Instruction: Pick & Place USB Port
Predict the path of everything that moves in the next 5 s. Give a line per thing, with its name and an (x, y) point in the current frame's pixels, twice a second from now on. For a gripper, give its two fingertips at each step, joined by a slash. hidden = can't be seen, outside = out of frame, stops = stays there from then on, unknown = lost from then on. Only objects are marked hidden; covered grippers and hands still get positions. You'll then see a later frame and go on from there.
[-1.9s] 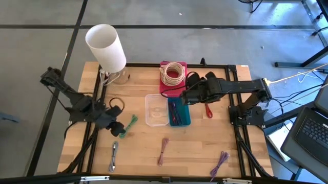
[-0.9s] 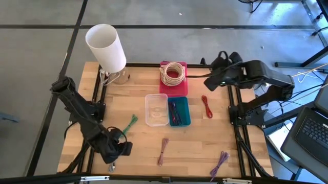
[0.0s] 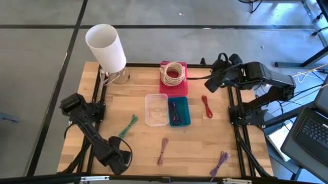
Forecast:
gray USB cable: (113, 156) (113, 156) (113, 156) (122, 128) (131, 100) (147, 83) (169, 75) (172, 75) (175, 75) (184, 73) (192, 72)
robot's left gripper: (111, 154)/(118, 156) (111, 155)/(117, 156) (114, 155)/(117, 156) (119, 148)/(119, 148) (132, 98)/(133, 99) (148, 82)/(148, 83) (169, 75)/(169, 75) (172, 75)/(172, 75) (172, 76)/(172, 76) (173, 76)/(172, 77) (174, 72)/(173, 77)
robot's right gripper: (210, 71)/(215, 66) (210, 74)/(214, 70) (209, 75)/(214, 70) (209, 75)/(214, 70) (199, 79)/(202, 74) (180, 84)/(182, 78) (179, 87)/(180, 80) (176, 88)/(176, 81) (171, 83)/(172, 77) (170, 77)/(170, 76) (192, 75)/(193, 75)

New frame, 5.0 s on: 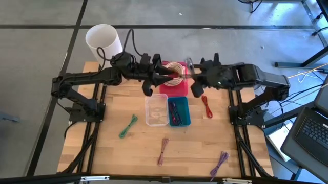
gray USB cable: (192, 72) (187, 91) (183, 107) (181, 109) (180, 111) (179, 112) stops
robot's left gripper: (174, 72)/(173, 77) (174, 71)/(173, 75) (160, 61)/(161, 65) (158, 59)/(158, 64) (158, 59)/(158, 64) (158, 59)/(158, 64) (158, 60)/(158, 65) (150, 67)/(151, 72) (121, 91)/(123, 94) (122, 116)/(125, 118) (127, 120)/(130, 122)
robot's right gripper: (192, 75)/(193, 75) (185, 98)/(186, 97) (179, 110)/(180, 109) (175, 113)/(175, 113) (177, 115)/(177, 115) (178, 115)/(179, 115) (176, 113)/(180, 112) (190, 95)/(196, 94) (205, 93)/(211, 90) (206, 90)/(211, 86) (206, 88)/(211, 83)

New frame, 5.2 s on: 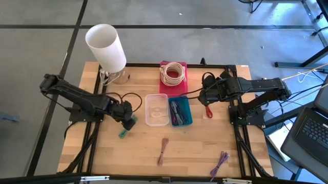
green cable bundle: (128, 126) (127, 126) (128, 124) (135, 111) (148, 99) (157, 104) (156, 109) stops
robot's left gripper: (127, 120)/(130, 122) (127, 124)/(130, 127) (127, 126)/(128, 127) (138, 111)/(138, 111) (150, 97)/(151, 97) (160, 104)/(160, 104) (157, 108)/(158, 108) (157, 108)/(158, 108) (159, 110)/(162, 110) (166, 96)/(166, 98) (163, 93)/(163, 97)
robot's right gripper: (206, 88)/(211, 83) (206, 88)/(211, 83) (206, 88)/(211, 83) (205, 89)/(210, 84) (202, 90)/(206, 85) (199, 90)/(204, 85) (198, 90)/(203, 85) (198, 90)/(203, 85) (198, 90)/(203, 85) (198, 90)/(203, 85) (193, 90)/(198, 84)

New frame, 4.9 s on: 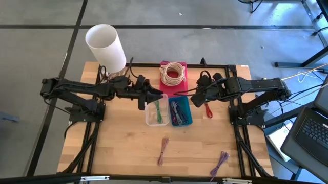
pink cable bundle: (162, 152) (162, 152) (162, 152) (162, 152) (162, 152) (162, 152) (162, 152) (162, 152) (162, 152) (162, 153) (161, 143)
robot's left gripper: (163, 93)/(163, 96) (163, 95)/(163, 98) (162, 97)/(162, 100) (159, 107)/(160, 110) (157, 128)/(158, 130) (164, 143)/(167, 145) (158, 141)/(161, 142) (161, 148)/(164, 149) (161, 150)/(164, 152) (163, 152)/(163, 152) (168, 143)/(168, 143)
robot's right gripper: (196, 89)/(201, 85) (188, 105)/(189, 98) (222, 95)/(222, 88) (231, 95)/(229, 88) stops

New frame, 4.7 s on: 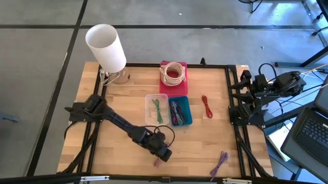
pink cable bundle: (162, 154) (160, 135) (158, 117) (157, 107) (157, 109) (161, 110) stops
robot's left gripper: (162, 153)/(163, 153) (164, 123)/(164, 123) (159, 100)/(159, 100) (157, 108)/(157, 108) (156, 110)/(156, 110) (162, 109)/(165, 109) (169, 91)/(168, 93) (127, 88)/(126, 93) (113, 86)/(112, 90) (102, 65)/(104, 69) (109, 74)/(110, 79)
robot's right gripper: (230, 95)/(229, 88) (230, 95)/(229, 88) (230, 95)/(229, 88) (230, 95)/(229, 88) (230, 95)/(229, 88) (230, 95)/(229, 88) (231, 95)/(229, 88) (232, 91)/(230, 84) (220, 84)/(221, 78) (227, 67)/(231, 63) (221, 84)/(223, 82)

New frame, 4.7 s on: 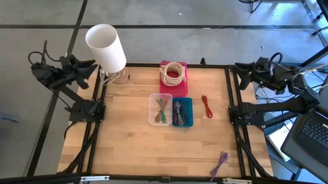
red cable bundle: (207, 106) (207, 106) (207, 106) (207, 106) (207, 106) (205, 106) (191, 102) (177, 98) (170, 99) (166, 101) (163, 102)
robot's left gripper: (97, 61)/(99, 65) (113, 81)/(115, 86) (126, 95)/(127, 99) (135, 99)/(137, 102) (137, 97)/(138, 101) (137, 95)/(138, 99) (138, 95)/(140, 97) (151, 90)/(150, 94) (167, 94)/(165, 98) (172, 98)/(172, 99) (172, 98)/(172, 98)
robot's right gripper: (232, 66)/(235, 63) (221, 89)/(222, 87) (220, 94)/(224, 92) (209, 103)/(215, 100) (204, 108)/(209, 106) (208, 106)/(208, 106) (199, 89)/(199, 89) (177, 92)/(177, 92) (165, 101)/(165, 100) (166, 101)/(166, 100) (189, 91)/(192, 85)

